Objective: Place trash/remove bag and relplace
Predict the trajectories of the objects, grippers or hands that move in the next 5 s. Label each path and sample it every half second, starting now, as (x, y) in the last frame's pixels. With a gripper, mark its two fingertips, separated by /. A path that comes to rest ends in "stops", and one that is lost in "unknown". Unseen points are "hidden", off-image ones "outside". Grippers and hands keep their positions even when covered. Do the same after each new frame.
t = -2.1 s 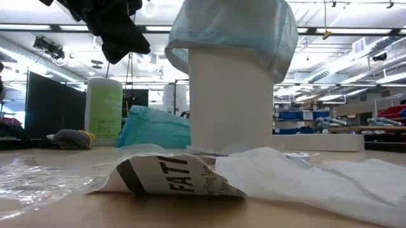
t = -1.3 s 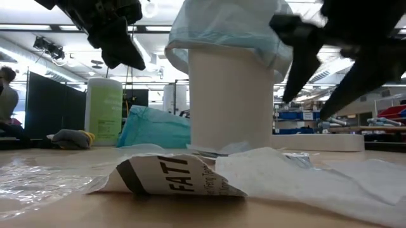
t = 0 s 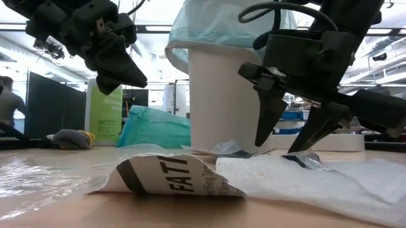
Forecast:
white trash bin with blue liner: (232, 73) (231, 74) (231, 76) (231, 76) (232, 76) (232, 75) (236, 75) (240, 75) (242, 75) stops
torn dark and white wrapper: (225, 153) (221, 153) (216, 154) (215, 154) (214, 153) (214, 153) (217, 153) (221, 153) (223, 152) (218, 151) (217, 151)
robot's left gripper: (146, 84)/(146, 80) (148, 84)/(148, 80) (149, 85)/(149, 81) (137, 111)/(139, 104) (175, 93)/(177, 85) (202, 130)/(204, 124) (200, 147)/(203, 144) (205, 145)/(207, 140) (207, 136)/(209, 130) (208, 144)/(210, 139) (204, 144)/(206, 139)
robot's right gripper: (260, 129)/(264, 134) (246, 131)/(251, 133) (242, 130)/(244, 131) (219, 90)/(223, 99) (242, 81)/(248, 101) (296, 82)/(296, 97) (320, 79)/(315, 96) (344, 82)/(334, 98) (356, 76)/(344, 93) (346, 76)/(338, 92) (347, 77)/(338, 93)

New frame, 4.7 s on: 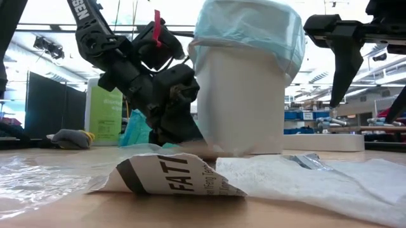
torn dark and white wrapper: (214, 151) (218, 151) (220, 150) (203, 126) (166, 52) hidden hidden hidden hidden hidden hidden
robot's left gripper: (205, 148)/(207, 144) (204, 144)/(206, 139) (203, 142)/(203, 141) (197, 116)/(197, 116) (156, 29)/(156, 29) outside (205, 20)/(206, 15) outside outside outside outside
robot's right gripper: (346, 76)/(338, 92) (347, 78)/(339, 93) (346, 82)/(338, 94) (351, 91)/(344, 101) (369, 118)/(369, 124) (365, 119)/(364, 123) (368, 121)/(368, 123) (328, 109)/(328, 115) (296, 54)/(289, 89) (282, 83)/(283, 115) (288, 110)/(290, 138)

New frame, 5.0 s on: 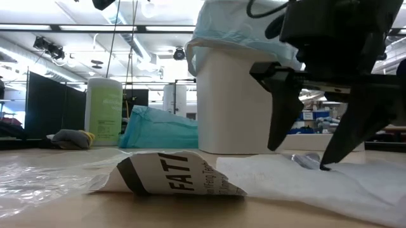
silver foil wrapper: (308, 161) (311, 161) (268, 57) hidden hidden hidden hidden hidden hidden hidden hidden
large white paper towel: (308, 184) (311, 187) (261, 114) hidden hidden hidden hidden hidden hidden hidden hidden
white tissue: (373, 178) (374, 179) (309, 147) (277, 136) (269, 140) (261, 144) (259, 144) stops
robot's left gripper: outside outside outside outside outside outside (139, 2)/outside outside outside (135, 3)/outside (133, 8)/outside
robot's right gripper: (288, 110)/(290, 138) (308, 131)/(308, 141) (283, 93)/(283, 93) outside outside outside outside outside (320, 50)/(321, 73) (268, 110)/(278, 124) (287, 143)/(288, 145)

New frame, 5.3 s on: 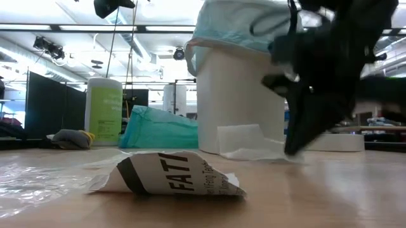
white trash bin with blue liner: (244, 75) (244, 75) (243, 75) (242, 75) (237, 78) stops
white tissue: (255, 145) (257, 147) (258, 147) (258, 147) (258, 148) (258, 150) (249, 128) hidden hidden (242, 11) hidden
robot's left gripper: (133, 8)/outside (133, 8)/outside (132, 9)/outside (132, 10)/(132, 1) (132, 10)/(132, 2) (132, 10)/(132, 2) (131, 11)/(131, 3) (132, 11)/(132, 3) (133, 12)/(133, 4) outside outside
robot's right gripper: (281, 129)/(281, 129) (259, 45)/(259, 45) (288, 89)/(294, 100) (270, 124)/(281, 132) (251, 121)/(263, 129) (256, 143)/(263, 149) (242, 105)/(242, 105) outside outside outside outside

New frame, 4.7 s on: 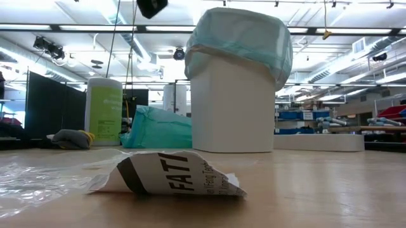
small translucent plastic scrap: (228, 164) (228, 164) (228, 164) (230, 163) (239, 124) (249, 70) hidden hidden hidden hidden hidden
robot's left gripper: outside (205, 17)/outside (230, 105)/(230, 96) (227, 156)/(228, 156) (224, 160)/(224, 160) (243, 25)/(244, 25) outside (226, 26)/(226, 25) outside outside outside

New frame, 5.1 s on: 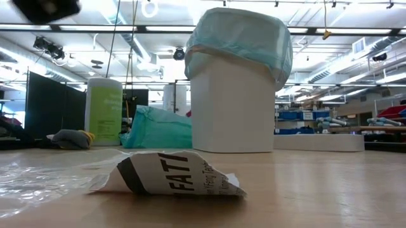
torn paper with FATI print: (170, 175) (170, 175) (170, 175) (173, 181) (175, 182) (175, 182) (175, 182) (178, 182) (181, 184) (185, 186) (181, 183)
clear plastic film: (60, 178) (60, 178) (60, 178) (63, 180) (63, 179) (63, 178) (63, 178) (67, 173) (73, 163) (97, 110) (145, 10)
robot's left gripper: outside (15, 71)/outside outside outside outside (5, 85)/(0, 83) outside (12, 167)/outside outside (73, 70)/(73, 69) (150, 0)/(150, 0)

